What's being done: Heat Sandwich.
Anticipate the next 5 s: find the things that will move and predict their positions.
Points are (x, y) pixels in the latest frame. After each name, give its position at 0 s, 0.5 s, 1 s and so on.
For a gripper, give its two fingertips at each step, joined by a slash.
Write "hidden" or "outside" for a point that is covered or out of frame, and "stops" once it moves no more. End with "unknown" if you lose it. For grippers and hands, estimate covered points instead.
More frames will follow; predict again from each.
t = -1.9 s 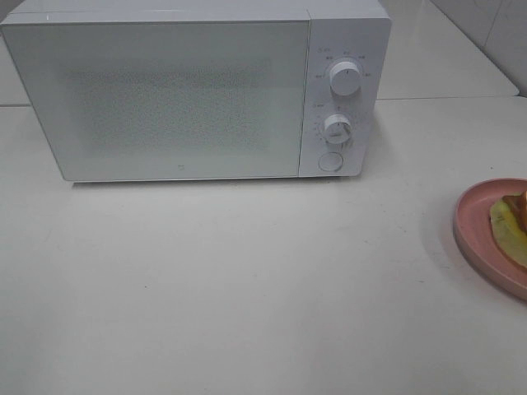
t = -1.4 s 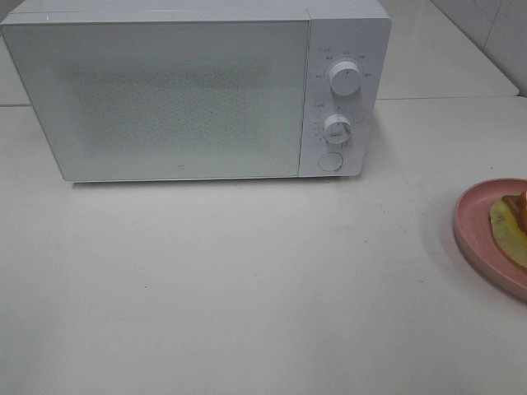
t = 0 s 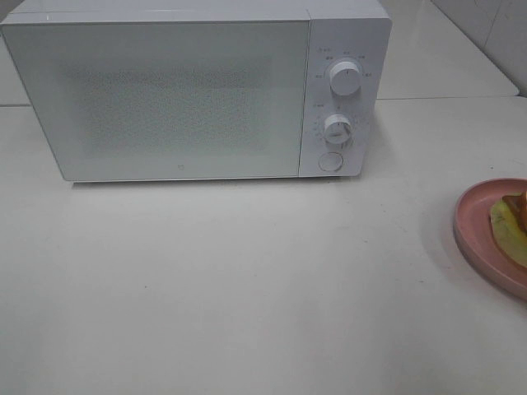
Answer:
black robot gripper: outside outside (459, 138)/(463, 134) (414, 145)/(418, 141) (364, 165)/(369, 160) (333, 184)/(338, 180) (325, 181)/(330, 179) (344, 163)/(348, 168) (360, 166)/(362, 173) (364, 176)/(365, 184) (356, 184)/(357, 191)

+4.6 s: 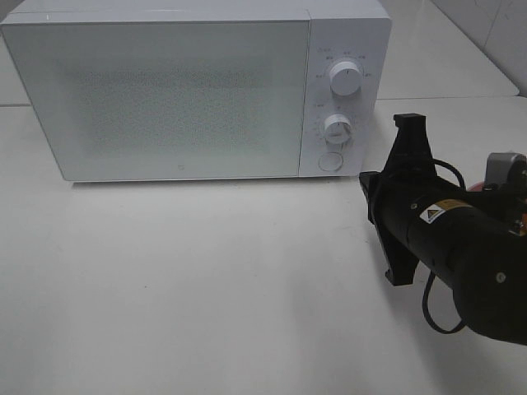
white microwave door: (169, 100) (169, 100) (169, 100) (169, 100) (169, 100) (169, 100) (161, 113) (142, 144) (113, 174) (88, 191) (88, 191)
black robot gripper: (364, 176)/(365, 184) (355, 186)/(355, 192) (345, 179)/(346, 186) (337, 167)/(338, 174) (332, 159)/(333, 165) (329, 159)/(330, 164) stops

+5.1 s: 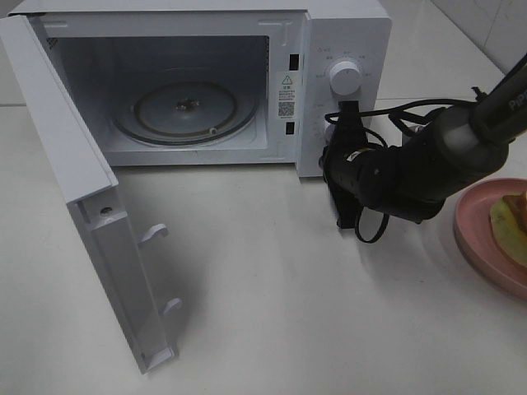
black robot gripper: (326, 157)/(326, 163) (329, 171)/(329, 177) (329, 197)/(332, 202) (362, 231)/(367, 232) (399, 253)/(410, 250) (439, 237)/(477, 227) (435, 251)/(513, 234) (430, 266)/(503, 248) (431, 275)/(497, 257) (468, 258)/(482, 251) (469, 258)/(482, 251)

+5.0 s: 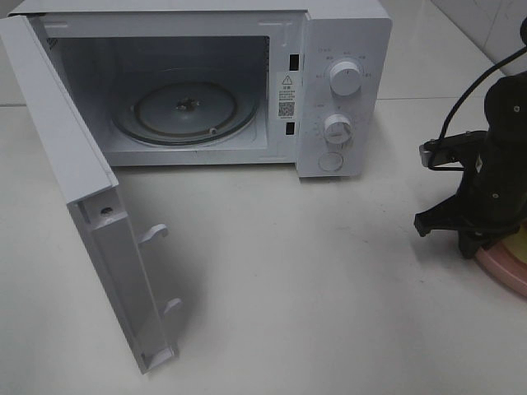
pink plate with sandwich: (525, 235) (525, 235) (525, 229) (525, 227) (523, 229) (498, 233) (450, 227) (395, 213) (331, 199) (298, 184) (285, 187)
black robot gripper: (469, 258)/(482, 251) (471, 259)/(484, 251) (476, 260)/(488, 250) (476, 263)/(487, 252) (468, 271)/(479, 259) (448, 276)/(456, 264) (418, 273)/(424, 260) (387, 265)/(391, 252) (350, 250)/(354, 237) (333, 234)/(337, 221) (332, 230)/(335, 217)

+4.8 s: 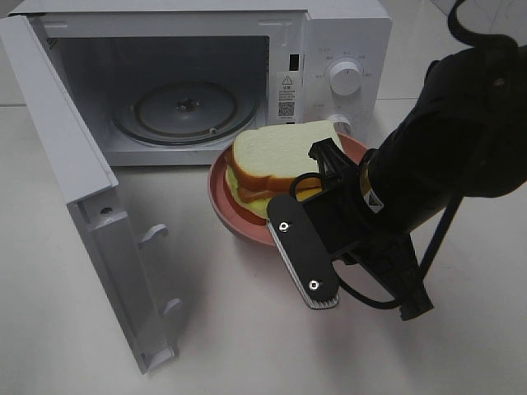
pink plate with sandwich: (294, 183) (271, 193) (260, 185) (248, 177) (231, 168) (210, 157) (196, 147) (187, 139) (179, 131) (173, 127) (175, 120)
black robot gripper: (336, 228)/(339, 215) (326, 233)/(329, 220) (318, 222)/(321, 209) (309, 211)/(312, 198) (292, 198)/(295, 186) (267, 183)/(270, 171) (248, 171)/(251, 160) (235, 161)/(238, 151) (222, 152)/(225, 142) (211, 148)/(215, 138) (208, 141)/(211, 132)

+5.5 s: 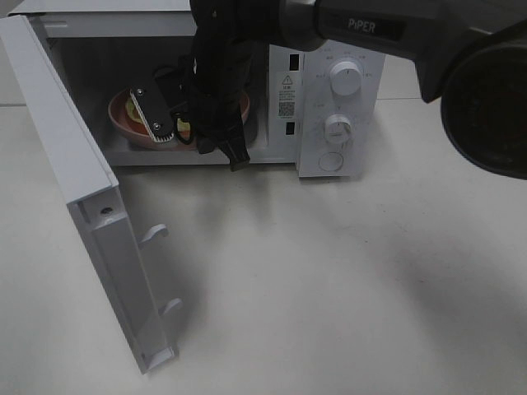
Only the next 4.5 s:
black robot gripper: (207, 134)/(209, 125) (206, 134)/(208, 123) (206, 137)/(208, 123) (206, 141)/(209, 119) (207, 146)/(210, 109) (207, 152)/(211, 99) (219, 166)/(225, 100) (248, 191)/(257, 114) (281, 219)/(290, 132) (314, 242)/(327, 149)

